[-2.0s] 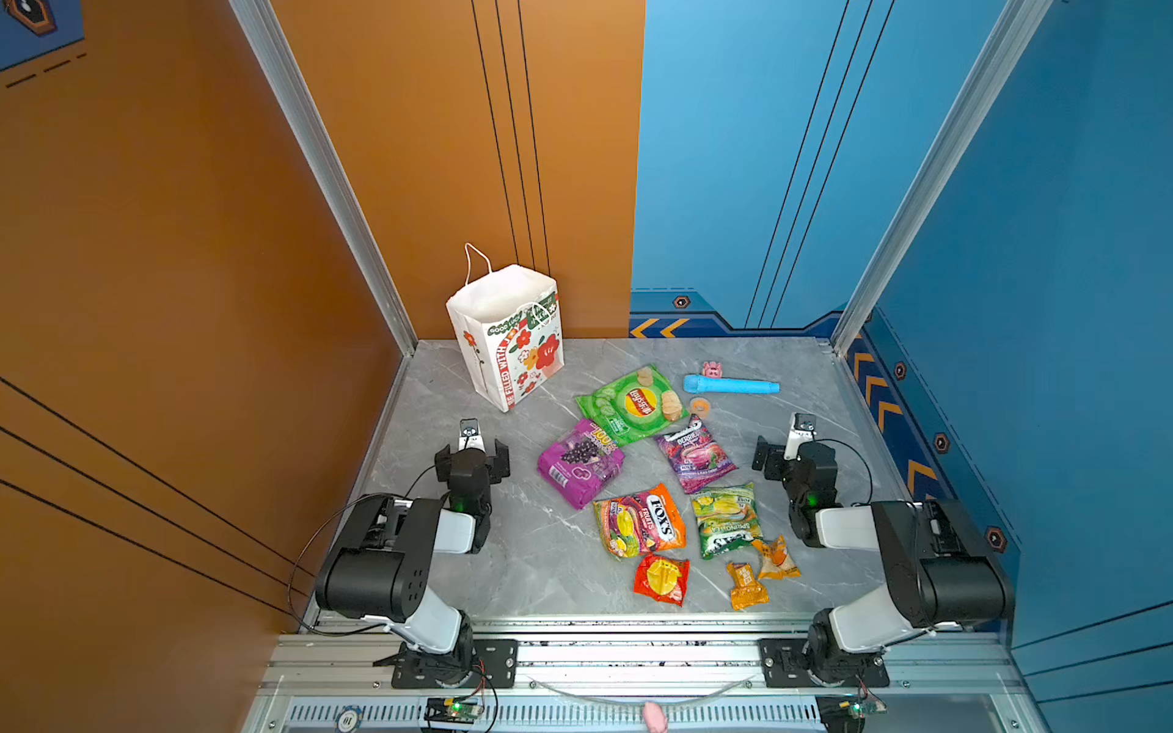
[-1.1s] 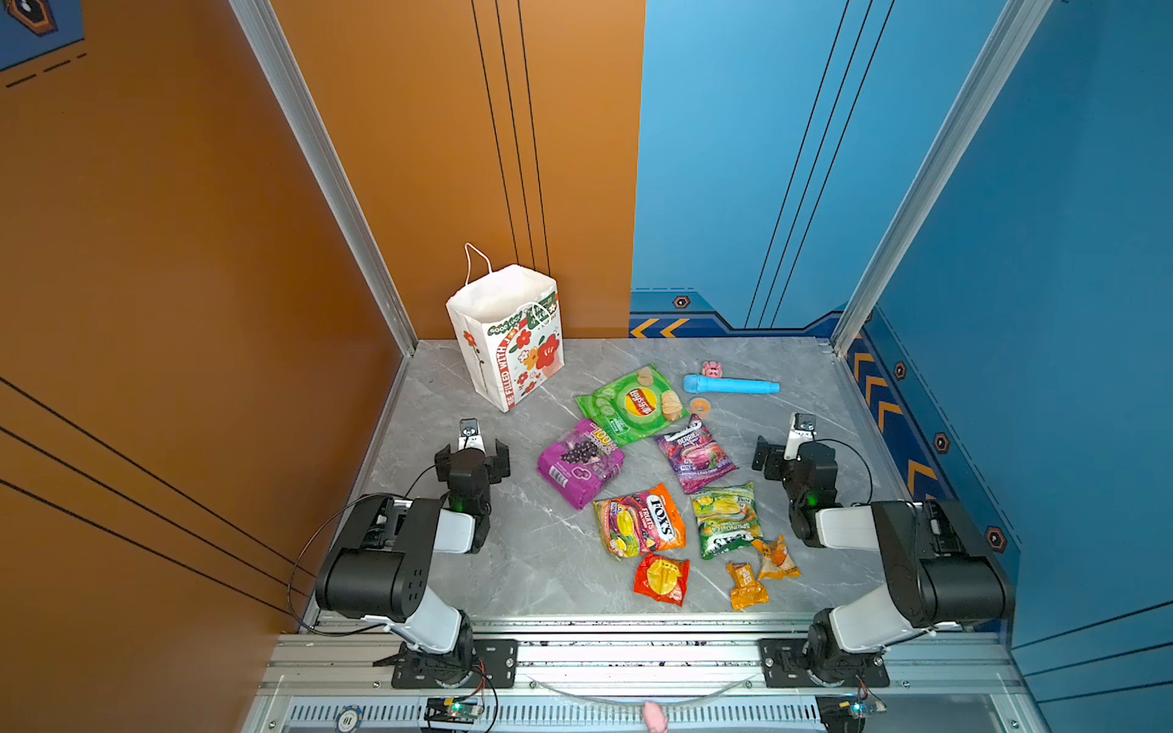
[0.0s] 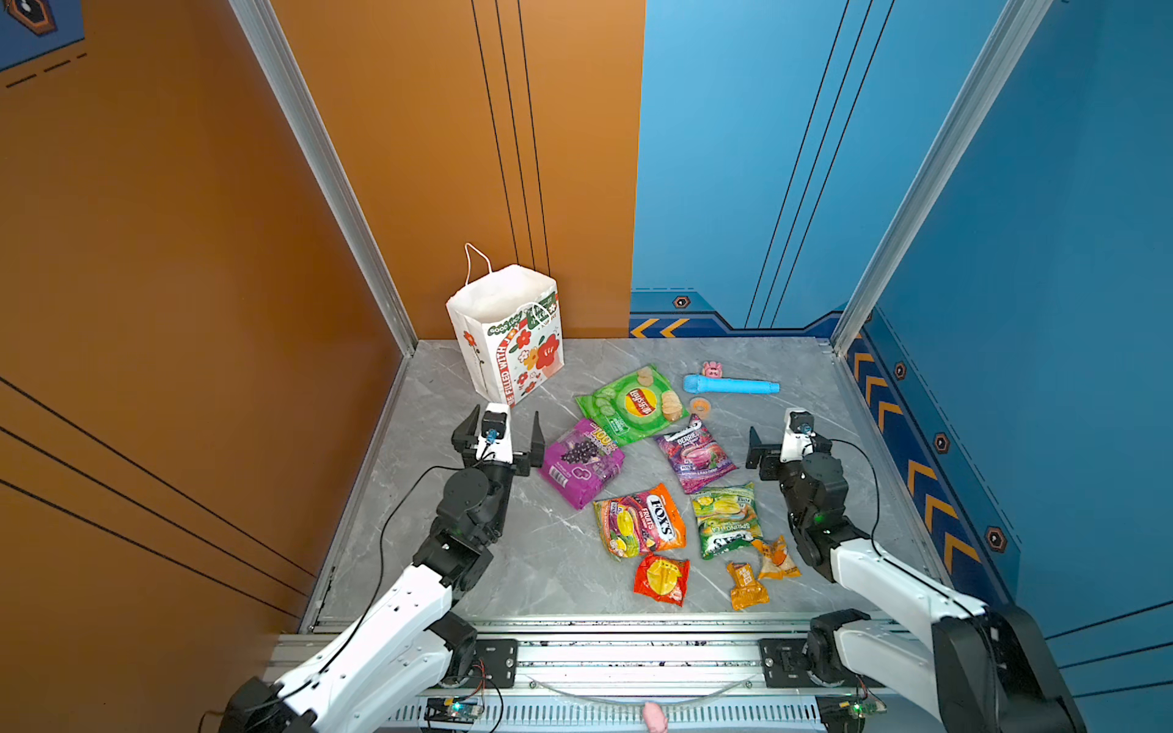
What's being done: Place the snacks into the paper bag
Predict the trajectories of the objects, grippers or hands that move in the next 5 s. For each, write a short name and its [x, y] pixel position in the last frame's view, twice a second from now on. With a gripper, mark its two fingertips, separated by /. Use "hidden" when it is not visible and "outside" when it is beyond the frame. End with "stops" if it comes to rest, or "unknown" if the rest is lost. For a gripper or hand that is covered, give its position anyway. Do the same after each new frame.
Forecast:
white floral paper bag: [508, 335] [508, 335] [508, 335] [508, 335] [508, 335] [508, 335] [508, 335] [509, 335] [517, 337] [512, 365] [495, 407]
robot's left gripper: [482, 408]/[536, 414] [419, 436]/[468, 414] [472, 411]/[516, 393] [467, 353]/[500, 317] [471, 347]/[496, 313] [475, 346]/[488, 309] [474, 334]/[482, 298] [477, 331]/[483, 303] [480, 349]/[485, 335] [473, 366]/[473, 365] [449, 427]/[449, 426]
robot's right gripper: [752, 429]/[802, 429] [824, 405]/[861, 437] [791, 412]/[829, 438] [770, 423]/[811, 445] [761, 434]/[803, 454] [755, 440]/[797, 459] [745, 448]/[787, 465] [741, 450]/[783, 467] [738, 453]/[779, 471] [736, 454]/[778, 472] [728, 447]/[768, 464]

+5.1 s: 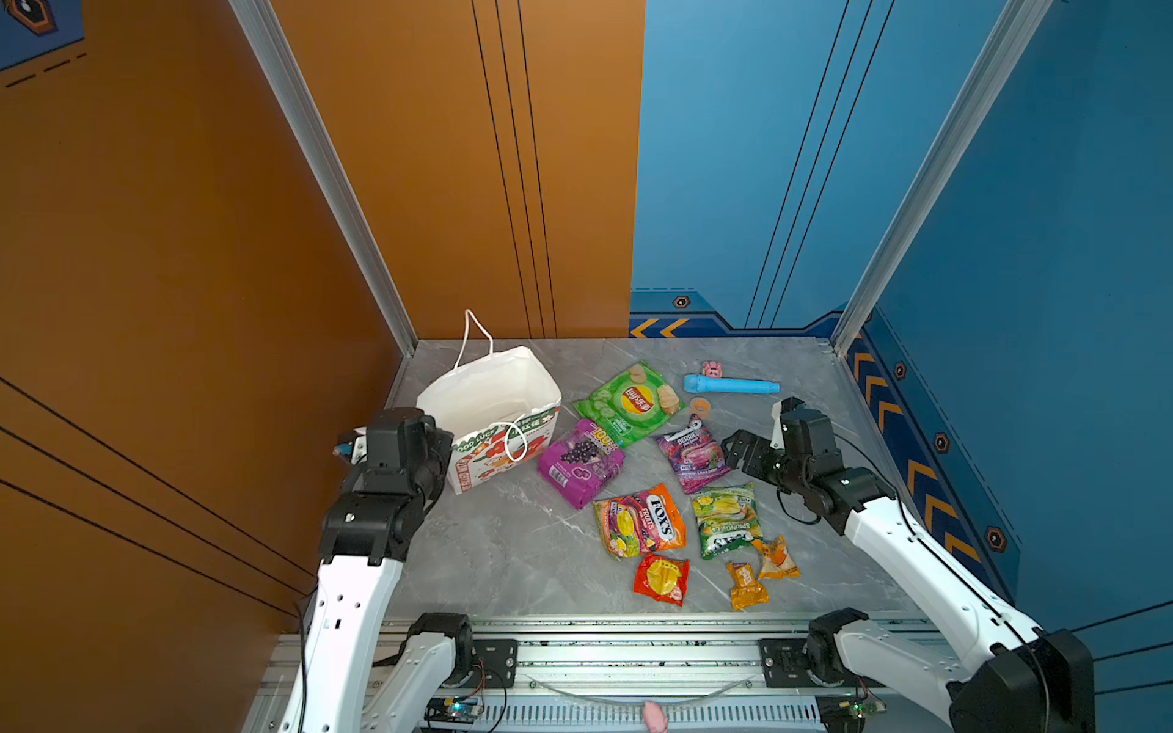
white floral paper bag: [491, 416] [478, 440] [475, 441] [476, 438] [476, 439] [474, 438] [473, 440] [473, 443] [473, 474] [496, 489] [509, 492]
robot's left gripper: [437, 440]/[438, 440] [439, 495]/[442, 482] [415, 477]/[442, 446] [388, 436]/[439, 421] [361, 454]/[416, 446] [374, 446]/[423, 429] [374, 448]/[409, 430] [405, 460]/[412, 455] [410, 491]/[410, 491] [433, 513]/[433, 513] [446, 483]/[447, 483]
robot's right gripper: [722, 444]/[763, 461] [704, 444]/[746, 458] [701, 445]/[743, 458] [699, 445]/[740, 457] [699, 447]/[741, 459] [699, 450]/[741, 462] [699, 450]/[742, 462] [700, 452]/[743, 464] [701, 451]/[744, 463] [699, 446]/[741, 458] [645, 441]/[687, 432]

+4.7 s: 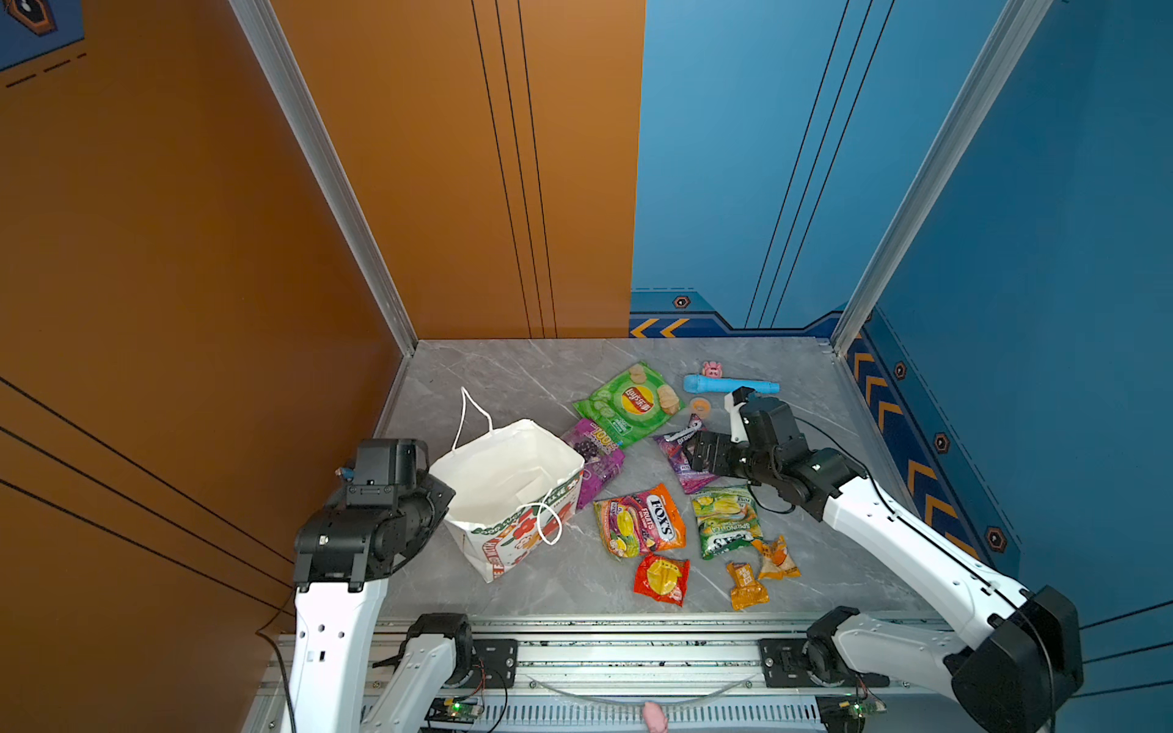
white floral paper bag: [506, 495] [511, 490] [514, 487] [519, 498] [526, 508] [521, 502] [503, 493] [466, 471] [467, 457] [467, 450] [466, 446]
robot's left gripper: [438, 502]/[439, 502] [449, 486]/[450, 486] [453, 501]/[454, 501] [463, 503]/[474, 494] [437, 475]/[483, 461] [458, 506]/[488, 499] [455, 493]/[455, 492] [425, 473]/[426, 473] [427, 459]/[428, 459] [426, 451]/[427, 451] [426, 448]/[427, 447]
robot's right gripper: [682, 447]/[724, 453] [614, 456]/[656, 439] [552, 486]/[596, 475] [537, 497]/[552, 492] [567, 467]/[569, 466] [563, 473]/[565, 472] [538, 464]/[555, 456] [606, 402]/[646, 394] [661, 362]/[700, 366] [651, 378]/[683, 377] [645, 387]/[671, 383]

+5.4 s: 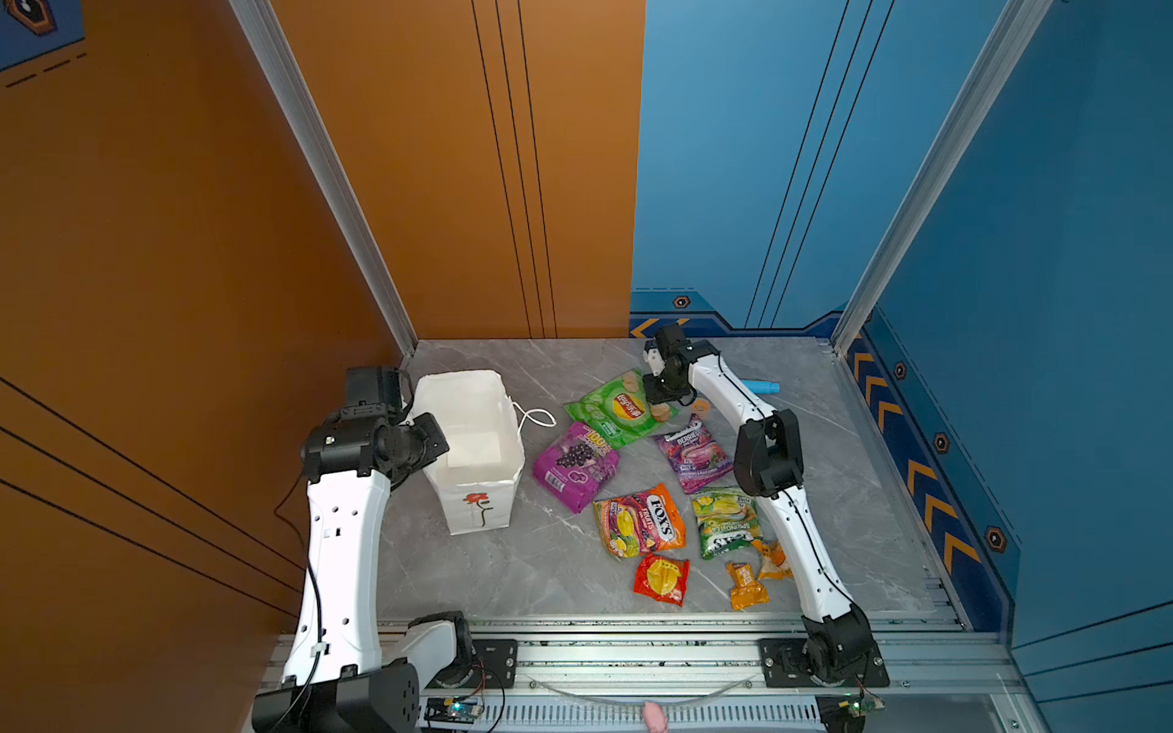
white floral paper bag: [469, 449] [475, 456] [486, 459] [504, 457] [516, 457] [517, 459] [515, 461] [512, 463] [510, 464] [509, 464] [497, 465]
green Lay's chip bag: [623, 409] [635, 398] [663, 371] [654, 344] [611, 351] [582, 380] [565, 409] [547, 437] [538, 457] [530, 464] [512, 462]
robot's left gripper: [430, 448]/[430, 448] [432, 456]/[433, 456] [447, 453]/[448, 453] [467, 444]/[468, 444] [493, 443]/[494, 443] [498, 445]/[498, 445] [480, 452]/[481, 452] [474, 457]/[475, 457] [479, 456]/[479, 455] [478, 456]/[479, 456] [468, 461]/[469, 461]
robot's right gripper: [647, 399]/[656, 397] [663, 386]/[664, 386] [674, 356]/[675, 356] [666, 311]/[667, 311] [624, 304]/[625, 304] [557, 359]/[558, 359] [542, 405]/[543, 404] [544, 427]/[545, 427] [530, 441]/[531, 440] [518, 457]/[526, 453] [520, 430]/[548, 416]

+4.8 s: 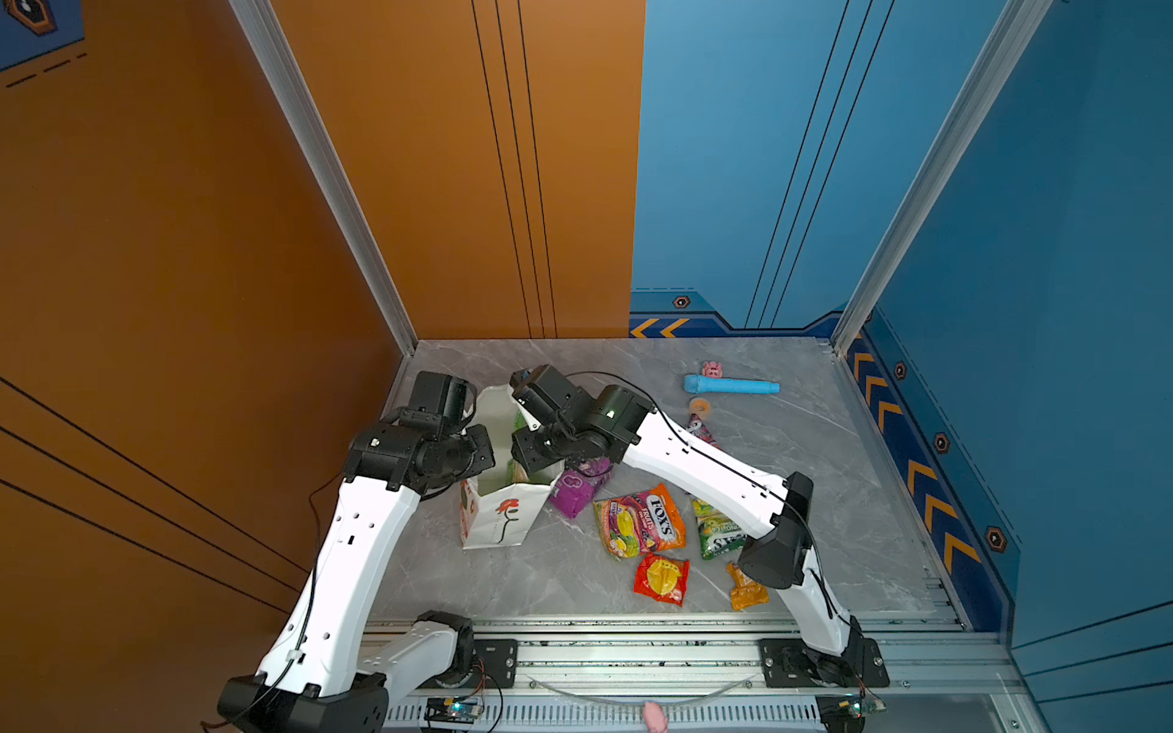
white floral paper bag: [508, 465] [486, 464] [481, 464] [481, 468] [466, 482] [480, 474] [482, 477] [513, 452] [554, 437] stops
green Lay's chip bag: [524, 464] [499, 460] [491, 464] [490, 469] [474, 477] [494, 471] [492, 471] [527, 447] [566, 433] stops
purple grape snack bag: [570, 471] [570, 471] [570, 471] [570, 471] [570, 471] [572, 471] [579, 466] [619, 441] [654, 416] [668, 390] [657, 346]
robot's left gripper: [477, 458]/[477, 458] [451, 465]/[451, 465] [446, 468]/[447, 468] [438, 467]/[439, 467] [438, 466]/[438, 466] [444, 462]/[444, 462] [452, 461]/[453, 461] [477, 445]/[477, 444] [520, 427]/[520, 427] stops
robot's right gripper: [514, 455]/[532, 447] [566, 393]/[612, 368] [625, 389]/[669, 387] [597, 427]/[635, 430] [577, 444]/[610, 447] [579, 450]/[589, 451] [593, 453]/[593, 454] [626, 423]/[626, 423] [665, 398]/[666, 399] [684, 372]/[685, 373] [684, 322]/[685, 322]

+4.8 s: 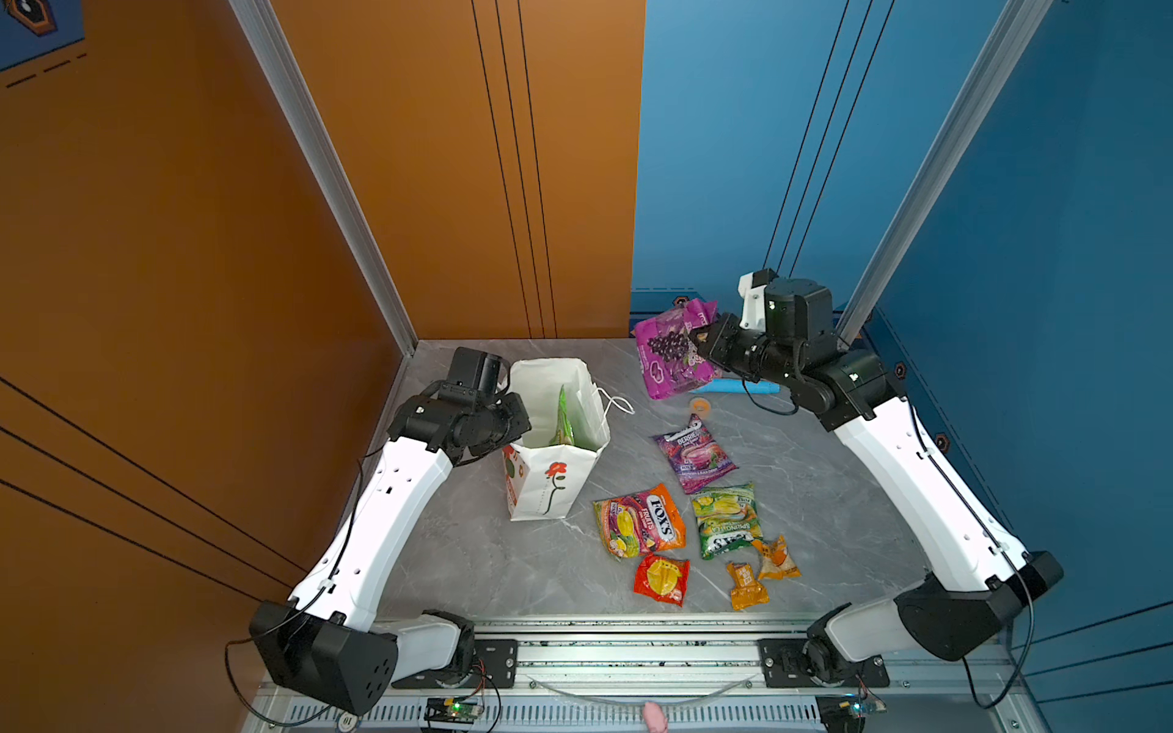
green Lay's chip bag: [566, 429] [572, 432] [572, 434] [572, 434] hidden hidden [583, 443] stops
purple grape snack bag: [676, 348] [619, 341] [587, 366] [568, 389] [568, 405] [568, 413] [567, 424] [567, 431] hidden hidden hidden
robot's right gripper: [691, 334]/[691, 334] [639, 325]/[640, 326] [594, 358]/[595, 358] [583, 374]/[584, 374] [575, 388]/[576, 388] [573, 396]/[574, 397] [560, 416]/[561, 416] [555, 424]/[556, 424] [551, 431]/[552, 431] [549, 442]/[550, 442] [539, 433]/[555, 435]

